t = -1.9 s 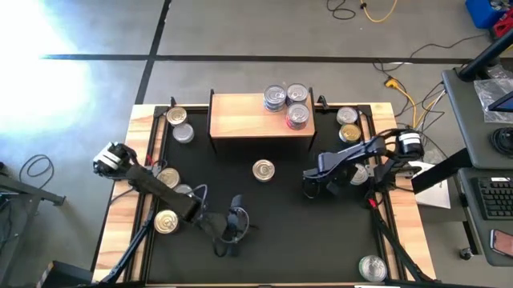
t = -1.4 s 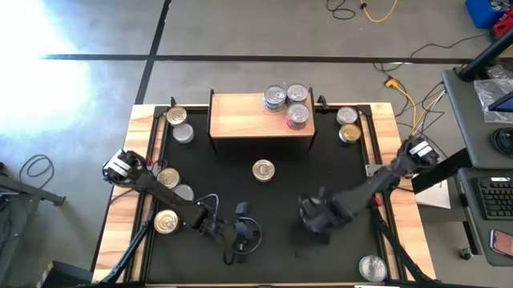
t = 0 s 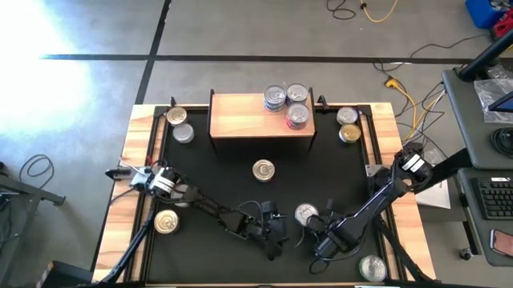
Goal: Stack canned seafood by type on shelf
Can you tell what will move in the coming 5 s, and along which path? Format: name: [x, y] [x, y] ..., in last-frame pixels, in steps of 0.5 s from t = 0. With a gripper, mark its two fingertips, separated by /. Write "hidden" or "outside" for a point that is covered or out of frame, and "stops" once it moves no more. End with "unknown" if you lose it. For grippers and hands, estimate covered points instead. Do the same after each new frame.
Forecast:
silver can: [306, 214] [306, 214] [304, 214] [301, 215] [301, 216] [291, 189] [281, 161] [275, 141] [272, 126] [269, 120] [268, 120]
left gripper: [289, 216]/[289, 238] [297, 206]/[295, 230] [302, 204]/[299, 226] [303, 205]/[298, 226] [303, 206]/[298, 227] [293, 179]/[288, 201] [282, 153]/[278, 175] [277, 133]/[273, 155] [276, 117]/[272, 139] [274, 111]/[270, 132] [273, 110]/[269, 132]
right gripper: [313, 210]/[305, 228] [313, 209]/[304, 227] [309, 207]/[299, 225] [305, 209]/[296, 226] [305, 209]/[296, 226] [299, 199]/[292, 217] [293, 189]/[289, 208] [287, 164]/[285, 184] [281, 129]/[281, 148] [275, 113]/[275, 133] [272, 113]/[273, 133]

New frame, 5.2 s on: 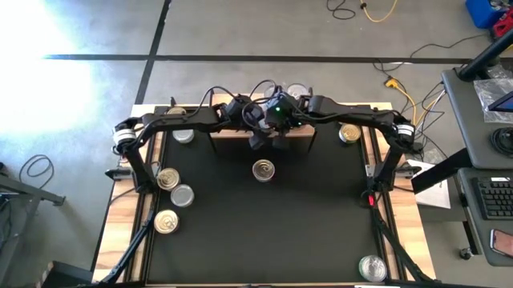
left gripper: [273, 110]/[269, 132] [273, 109]/[267, 131] [272, 108]/[266, 131] [273, 108]/[266, 131] [275, 109]/[267, 131] [276, 110]/[267, 132] [277, 110]/[268, 132] [278, 111]/[269, 133] [278, 111]/[269, 134] [282, 107]/[270, 134] [273, 147]/[268, 178]
right gripper: [272, 113]/[273, 133] [272, 113]/[273, 133] [272, 114]/[273, 134] [274, 114]/[275, 134] [276, 114]/[277, 134] [278, 114]/[279, 134] [279, 115]/[280, 135] [280, 115]/[281, 135] [280, 114]/[281, 134] [287, 113]/[288, 132] [317, 136]/[319, 153]

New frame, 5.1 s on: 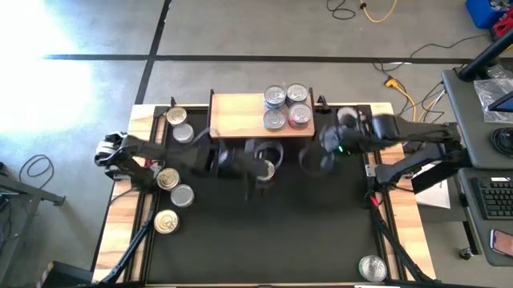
gold-lidded can: hidden hidden hidden hidden hidden [350, 134] [350, 135] [350, 136] [351, 149] [353, 162] [355, 170]
left gripper: [271, 157]/[267, 189] [255, 181]/[256, 212] [239, 205]/[246, 235] [232, 215]/[241, 244] [231, 214]/[241, 243] [231, 212]/[242, 241] [230, 210]/[241, 237] [229, 208]/[239, 234] [229, 207]/[239, 233] [229, 215]/[237, 243] [231, 233]/[235, 262]
right gripper: [325, 142]/[326, 158] [328, 139]/[330, 155] [331, 136]/[333, 152] [334, 130]/[335, 146] [336, 121]/[337, 139] [339, 114]/[339, 132] [341, 116]/[340, 134] [343, 118]/[341, 136] [342, 130]/[339, 148] [338, 147]/[335, 165] [327, 166]/[326, 183]

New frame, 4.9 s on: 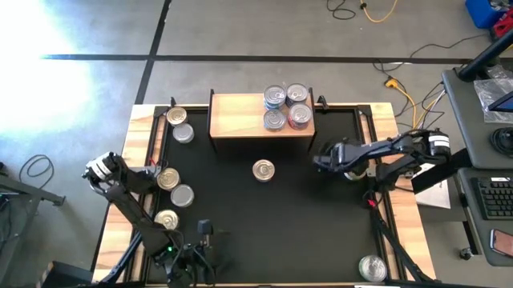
silver can with blue label: hidden hidden [301, 196] [301, 196] [301, 196] [301, 196] [290, 197] [282, 198] [263, 203] [263, 206] [272, 207]
left gripper: [228, 233]/[233, 262] [240, 235]/[244, 262] [249, 236]/[251, 260] [251, 235]/[252, 259] [246, 220]/[252, 242] [246, 209]/[250, 235] [245, 204]/[249, 230] [246, 202]/[253, 224] [250, 206]/[254, 229] [244, 195]/[251, 218] [260, 207]/[262, 230]
right gripper: [333, 162]/[329, 179] [307, 185]/[314, 197] [293, 204]/[306, 211] [307, 205]/[314, 215] [317, 200]/[318, 215] [313, 197]/[312, 212] [303, 199]/[301, 213] [295, 197]/[293, 213] [276, 195]/[274, 214] [279, 200]/[278, 216] [283, 197]/[281, 218]

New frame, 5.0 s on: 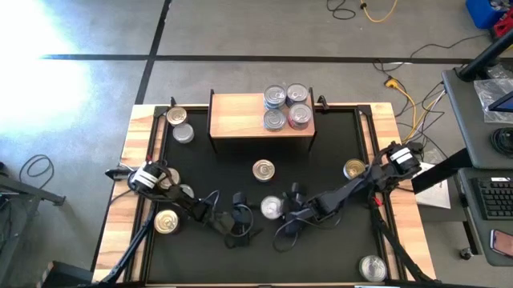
silver can with blue label: [272, 207] [273, 205] [274, 204] [274, 204] [275, 205] [274, 206] [276, 207] [274, 192] [271, 161] [273, 129] [277, 121]
left gripper: [260, 207]/[262, 230] [250, 202]/[257, 224] [258, 196]/[262, 218] [270, 191]/[268, 215] [275, 193]/[271, 216] [276, 195]/[272, 218] [277, 196]/[272, 219] [274, 182]/[270, 205] [272, 152]/[268, 175] [275, 120]/[271, 142] [280, 112]/[275, 133]
right gripper: [283, 197]/[281, 218] [286, 195]/[284, 217] [286, 194]/[284, 217] [285, 193]/[283, 217] [283, 193]/[281, 218] [282, 193]/[280, 219] [285, 196]/[283, 220] [295, 192]/[294, 215] [298, 172]/[299, 195] [287, 133]/[289, 156] [278, 107]/[279, 129]

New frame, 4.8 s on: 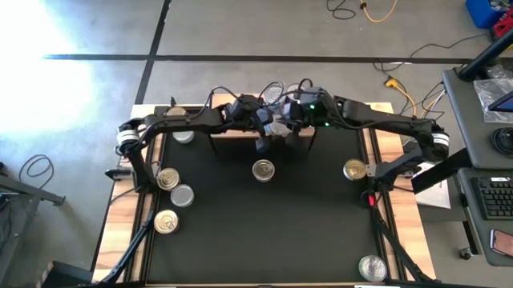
silver can with blue label: [278, 125] [275, 116] [273, 115] [272, 116] [272, 117] [272, 117] [272, 118] [270, 120] [267, 121] [262, 125] [254, 124]
left gripper: [281, 114]/[276, 136] [279, 107]/[274, 129] [278, 107]/[273, 128] [277, 107]/[272, 129] [277, 108]/[272, 129] [277, 108]/[272, 130] [277, 110]/[272, 131] [276, 111]/[270, 132] [274, 113]/[266, 133] [266, 115]/[260, 138] [257, 113]/[254, 138]
right gripper: [279, 110]/[281, 131] [276, 104]/[277, 126] [273, 105]/[275, 126] [270, 105]/[272, 126] [269, 105]/[271, 127] [269, 106]/[271, 127] [269, 106]/[272, 128] [269, 106]/[272, 128] [270, 106]/[272, 128] [271, 107]/[273, 128] [274, 102]/[276, 123]

